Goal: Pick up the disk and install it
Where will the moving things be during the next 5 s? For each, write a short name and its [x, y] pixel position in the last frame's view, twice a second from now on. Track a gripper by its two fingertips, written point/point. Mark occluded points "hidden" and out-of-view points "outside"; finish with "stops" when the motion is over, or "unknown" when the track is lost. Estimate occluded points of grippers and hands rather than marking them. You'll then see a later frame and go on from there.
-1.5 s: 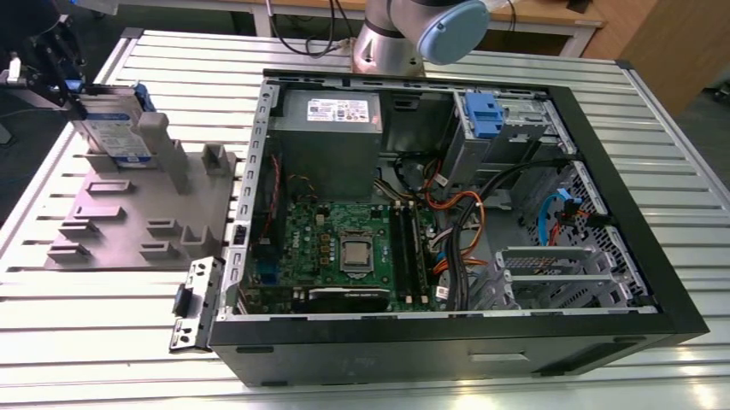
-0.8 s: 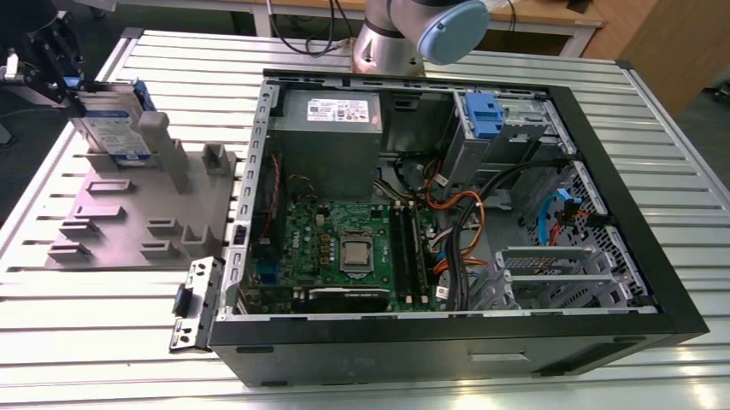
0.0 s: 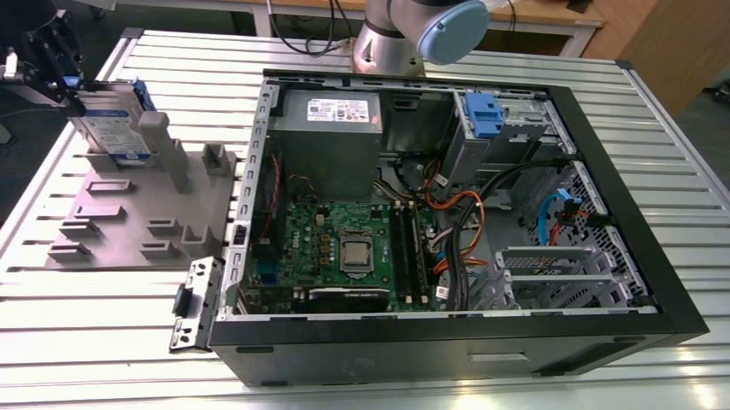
hard disk in blue caddy: [121, 124] [120, 123] [119, 122] [119, 120] [118, 119] [117, 117] [116, 116] [115, 114] stops
gripper: [82, 99]/[75, 113] [82, 97]/[74, 112] [80, 96]/[73, 110] [79, 94]/[72, 108] [79, 93]/[71, 107] [78, 92]/[71, 106] [78, 92]/[70, 106] [76, 89]/[68, 103] [74, 85]/[66, 100] stops

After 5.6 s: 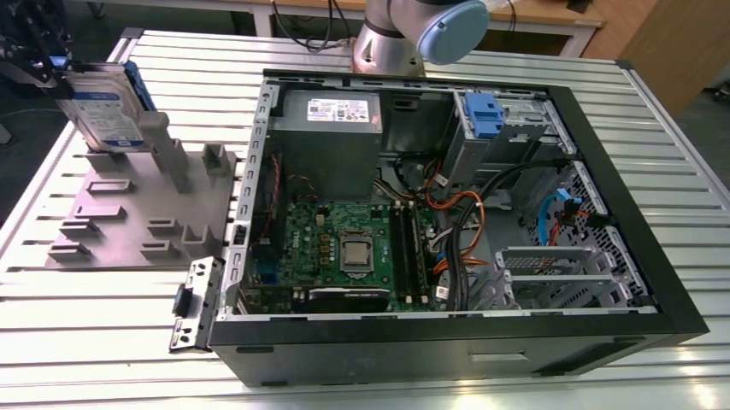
hard disk in blue caddy: [112, 109] [111, 108] [109, 105] [108, 104] [107, 101] [106, 100] [104, 98] [103, 97] stops
gripper: [72, 81]/[63, 96] [71, 80]/[63, 95] [70, 78]/[61, 92] [68, 75]/[60, 90] [67, 73]/[58, 88] [65, 71]/[57, 85] [64, 69]/[55, 84] [63, 68]/[54, 82] stops

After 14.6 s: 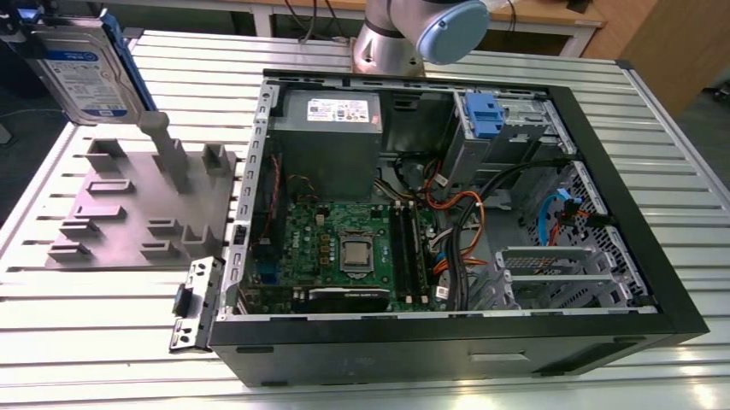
hard disk in blue caddy: [89, 73] [88, 71] [87, 70] [87, 69] [87, 68] [86, 68] [85, 66] [84, 65] stops
gripper: [46, 40]/[36, 55] [45, 39]/[35, 53] [45, 38]/[34, 52] [44, 37]/[34, 51] [43, 36]/[33, 51] [43, 35]/[32, 49] [41, 33]/[31, 47] [40, 31]/[30, 45] [39, 29]/[29, 43] stops

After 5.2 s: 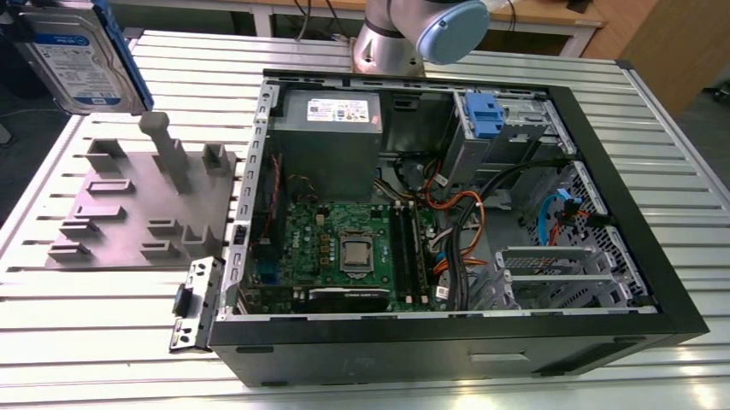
hard disk in blue caddy: [81, 59] [80, 57] [79, 55] [78, 53] [77, 50] [75, 47] [74, 45] [73, 42] [72, 40] stops
gripper: [36, 24]/[25, 38] [34, 21]/[23, 36] [32, 18]/[21, 32] [30, 15]/[19, 29] [29, 12]/[17, 27] [27, 9]/[15, 24] [25, 6]/[13, 20] [23, 3]/[11, 18] [22, 1]/[10, 15] outside/[8, 12] outside/[6, 10]

